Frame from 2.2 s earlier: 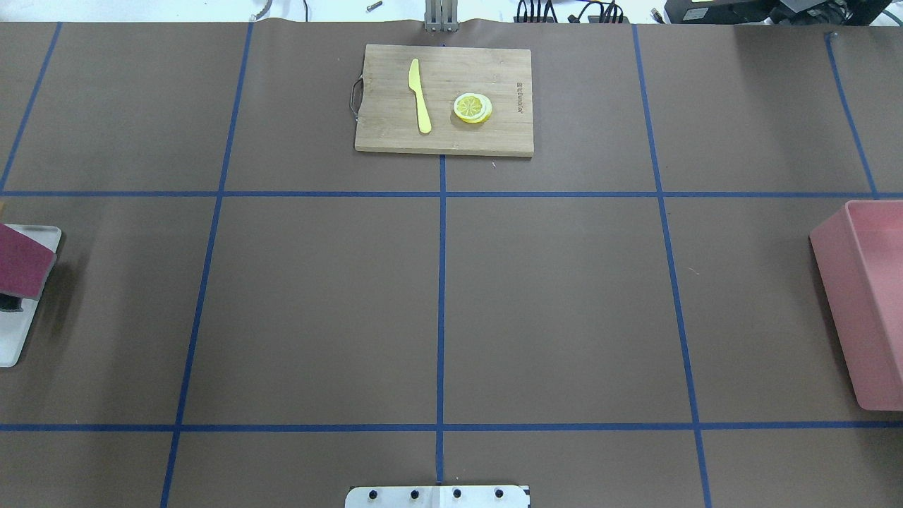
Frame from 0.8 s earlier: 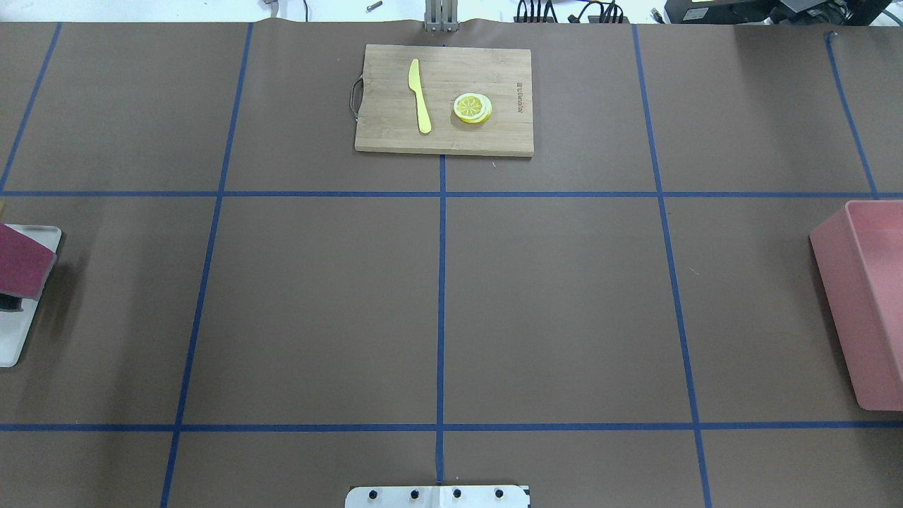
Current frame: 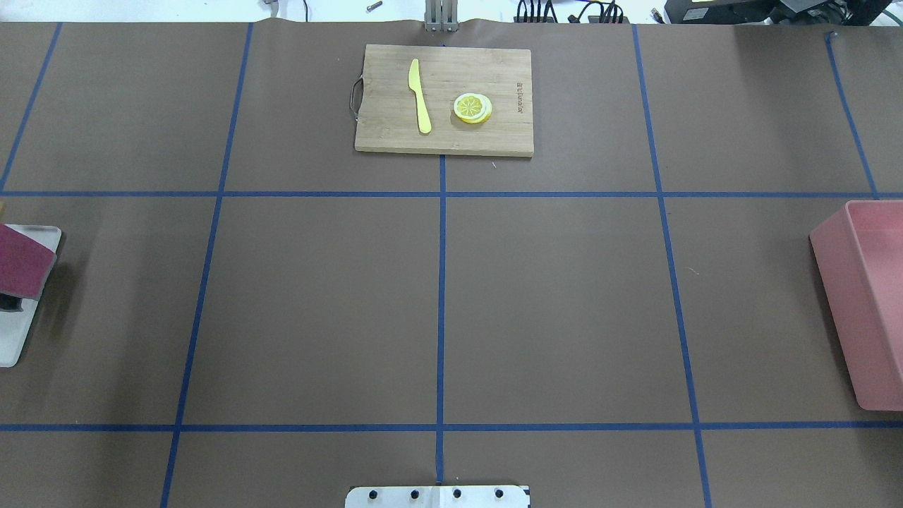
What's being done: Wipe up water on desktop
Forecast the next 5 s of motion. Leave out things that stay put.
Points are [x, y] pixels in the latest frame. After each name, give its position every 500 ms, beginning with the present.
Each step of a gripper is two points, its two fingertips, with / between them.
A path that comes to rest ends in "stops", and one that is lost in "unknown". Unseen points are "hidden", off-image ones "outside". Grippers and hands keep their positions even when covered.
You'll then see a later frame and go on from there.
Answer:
pink cloth: [18, 265] [18, 265] [18, 265] [18, 265] [18, 265] [19, 259] [47, 234] [151, 184] [267, 174] [391, 189] [459, 185]
robot's left gripper: outside outside outside outside outside outside outside [61, 142]/[61, 142] [297, 150]/[297, 150] [409, 162]/[409, 162] [465, 147]/[466, 147]
robot's right gripper: outside outside outside outside outside outside outside [896, 207]/outside [754, 212]/[798, 192] [613, 216]/[661, 190] [516, 237]/[568, 201]

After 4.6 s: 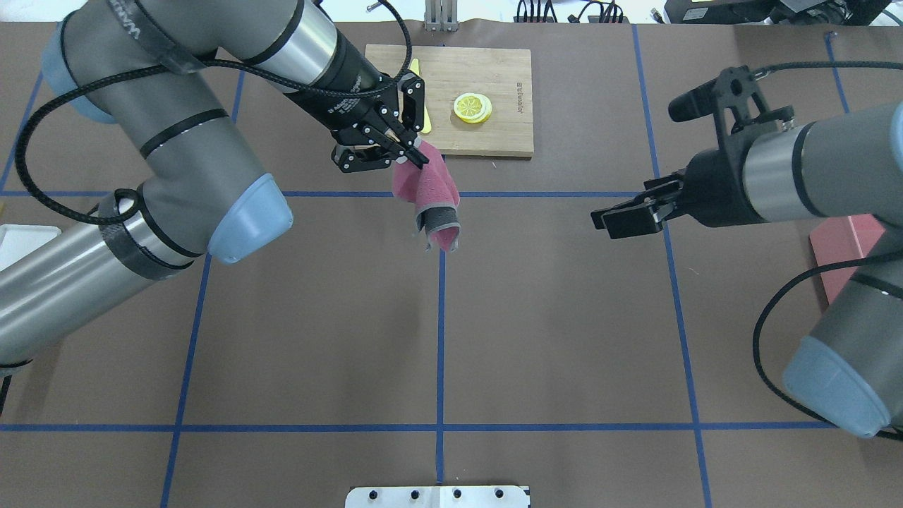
pink cloth: [427, 193] [473, 182] [487, 192] [494, 205] [494, 218] [488, 225] [492, 233] [497, 291] [513, 339] [608, 324] [626, 317]
robot's left gripper: [430, 160]/[430, 160] [473, 148]/[473, 148] [484, 161]/[484, 160] [496, 178]/[496, 178] [500, 184]/[500, 184] [499, 183]/[500, 182] [422, 143]/[453, 97] [262, 91]/[307, 36] [108, 92]/[161, 64] [15, 88]/[71, 71] outside/[2, 80]
robot's right gripper: [581, 221]/[630, 191] [500, 243]/[553, 206] [480, 249]/[536, 211] [477, 248]/[534, 210] [479, 244]/[519, 218] [493, 235]/[496, 233] [493, 256]/[496, 254] [494, 319]/[497, 318] [512, 349]/[515, 349] [609, 320]/[613, 320] [696, 309]/[699, 309]

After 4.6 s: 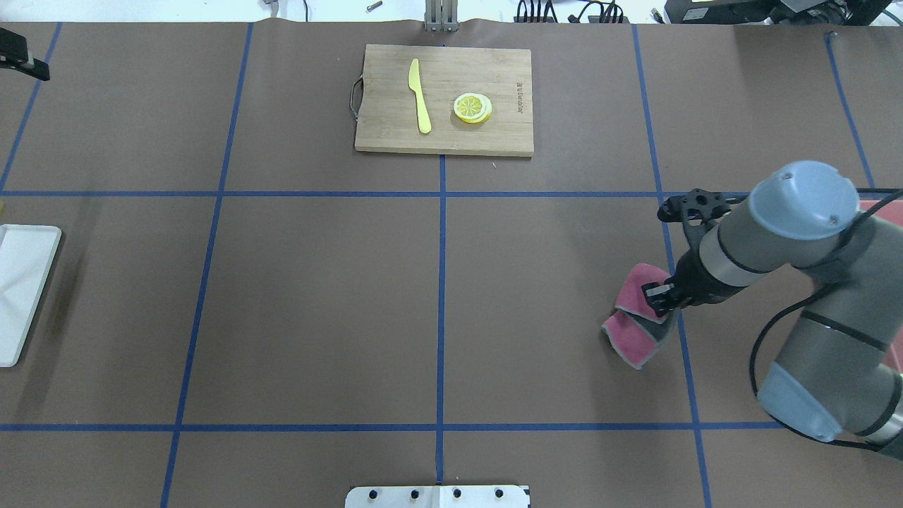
pink cloth: [641, 316] [620, 317] [600, 318] [580, 319] [570, 334] [559, 350] [644, 337] [751, 318] [824, 305] [868, 307] [893, 308]
robot's left gripper: outside/[47, 73] outside outside outside outside outside outside outside outside outside outside
robot's right gripper: [650, 312]/[653, 312] [672, 313]/[675, 313] [530, 324]/[533, 324] [574, 303]/[577, 303] [673, 299]/[676, 298] [570, 336]/[573, 336] [569, 328]/[572, 328] [757, 313]/[760, 313] outside outside outside

